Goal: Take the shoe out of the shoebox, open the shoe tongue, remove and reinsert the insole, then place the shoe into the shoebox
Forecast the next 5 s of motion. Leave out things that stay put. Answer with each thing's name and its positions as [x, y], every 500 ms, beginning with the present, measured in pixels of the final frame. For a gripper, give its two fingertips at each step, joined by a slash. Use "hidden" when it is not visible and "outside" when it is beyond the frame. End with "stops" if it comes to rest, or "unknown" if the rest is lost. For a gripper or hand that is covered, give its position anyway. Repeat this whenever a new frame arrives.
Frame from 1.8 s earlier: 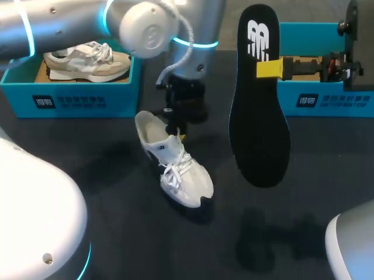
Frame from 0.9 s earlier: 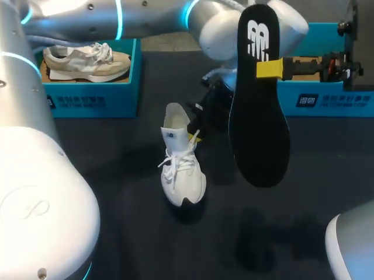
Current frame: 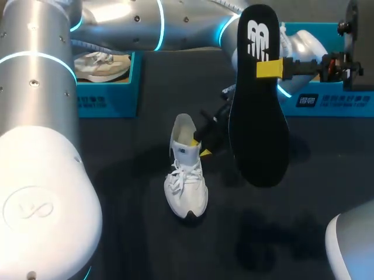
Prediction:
black and blue insole: [259, 99] [259, 99] [259, 99] [260, 96] [263, 89] [264, 76] [258, 59] [247, 52] [233, 58] [212, 56] [191, 56]
robot's left gripper: [196, 152]/[190, 148] [209, 146]/[186, 132] [213, 122]/[186, 113] [210, 110]/[179, 107] [213, 104]/[181, 106] [211, 78]/[178, 87] [206, 55]/[175, 73] [189, 37]/[165, 62] [178, 35]/[164, 62] [182, 36]/[178, 64] [179, 39]/[181, 67]
robot's right gripper: [257, 71]/[257, 71] [257, 71]/[257, 71] [257, 71]/[257, 71] [257, 71]/[257, 71] [257, 71]/[257, 71] [268, 44]/[268, 45] [265, 20]/[265, 21] [257, 20]/[257, 20] [239, 28]/[239, 29] [218, 26]/[218, 27] [197, 26]/[198, 27]

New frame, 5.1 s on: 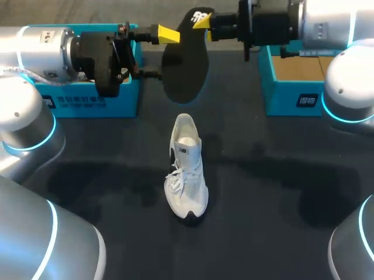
black and blue insole: [186, 57] [178, 60] [176, 60] [174, 59] [170, 57] [169, 58] [167, 56] [164, 52] [162, 45] [162, 42] [164, 49]
robot's left gripper: [179, 39]/[182, 68] [183, 49]/[184, 63] [185, 55]/[185, 57] [181, 53]/[181, 55] [178, 52]/[178, 54] [177, 52]/[177, 54] [174, 47]/[175, 49] [170, 48]/[170, 51] [168, 42]/[168, 45] [168, 39]/[168, 41] [167, 42]/[167, 43]
robot's right gripper: [193, 27]/[193, 28] [184, 32]/[185, 33] [185, 26]/[186, 33] [201, 23]/[203, 57] [238, 31]/[238, 63] [258, 35]/[257, 67] stops

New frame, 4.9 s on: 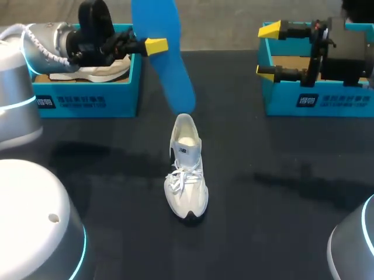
black and blue insole: [164, 47] [166, 54] [170, 62] [174, 66] [176, 68] [179, 69] [181, 69] stops
robot's left gripper: [168, 41]/[167, 42] [170, 44]/[168, 44] [175, 53]/[174, 51] [177, 53]/[177, 51] [179, 53]/[179, 51] [183, 53]/[183, 51] [184, 53]/[183, 51] [186, 54]/[186, 51] stops
robot's right gripper: [259, 35]/[257, 67] [259, 35]/[257, 67] [253, 31]/[256, 62] [231, 11]/[251, 40] [208, 5]/[244, 25] [193, 5]/[239, 18] [173, 15]/[223, 18] [161, 31]/[210, 27] [154, 39]/[201, 33] stops

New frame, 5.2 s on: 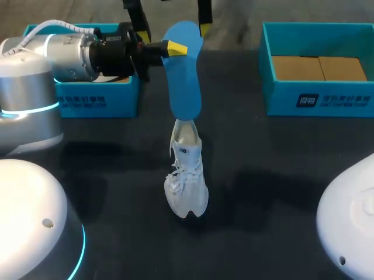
robot's right gripper: [152, 41]/[199, 35] [147, 29]/[195, 28] [166, 20]/[213, 26] [179, 15]/[222, 31] [188, 18]/[226, 40] [199, 17]/[227, 45] [208, 28]/[226, 59] [217, 38]/[226, 69] [219, 51]/[227, 82] stops

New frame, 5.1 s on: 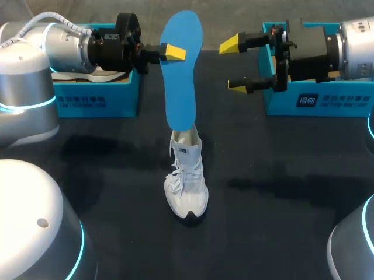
black and blue insole: [181, 68] [179, 56] [177, 46] [175, 38] [172, 45] [168, 55] [169, 58] [172, 59] [180, 60] [185, 59] [189, 58]
robot's left gripper: [185, 56]/[185, 55] [183, 53]/[183, 53] [183, 42]/[182, 43] [182, 43]/[181, 45] [179, 48]/[178, 51] [175, 59]/[175, 62] [175, 50]/[176, 53] [179, 57]/[179, 59] [186, 57]/[186, 59] [192, 56]/[193, 58] [196, 54]/[197, 56]
robot's right gripper: [220, 51]/[228, 82] [220, 51]/[228, 82] [220, 51]/[228, 82] [220, 52]/[228, 82] [220, 51]/[228, 82] [220, 51]/[228, 82] [220, 51]/[228, 82] [220, 52]/[227, 83] [204, 53]/[213, 81] [189, 59]/[195, 73] [186, 64]/[189, 73]

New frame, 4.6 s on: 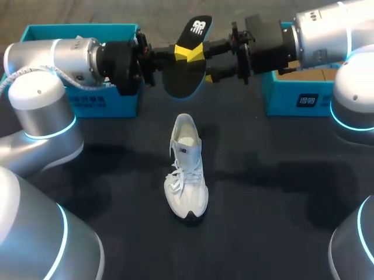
black and blue insole: [186, 58] [189, 58] [191, 60] [195, 53] [197, 45] [195, 40] [195, 36] [189, 33] [182, 38] [183, 51] [185, 64]
robot's left gripper: [193, 56]/[193, 58] [197, 54]/[197, 56] [196, 52]/[198, 62] [172, 52]/[175, 80] [155, 61]/[153, 88] [152, 61]/[150, 87] [152, 62]/[148, 88] [141, 63]/[135, 87] [141, 68]/[133, 90] [150, 73]/[141, 93] [156, 80]/[146, 99]
robot's right gripper: [188, 60]/[193, 73] [186, 66]/[188, 71] [187, 69]/[187, 71] [193, 67]/[194, 68] [194, 62]/[194, 63] [194, 56]/[194, 57] [194, 53]/[195, 53] [188, 54]/[188, 54] [181, 60]/[182, 60] [182, 73]/[183, 73] [183, 86]/[184, 86]

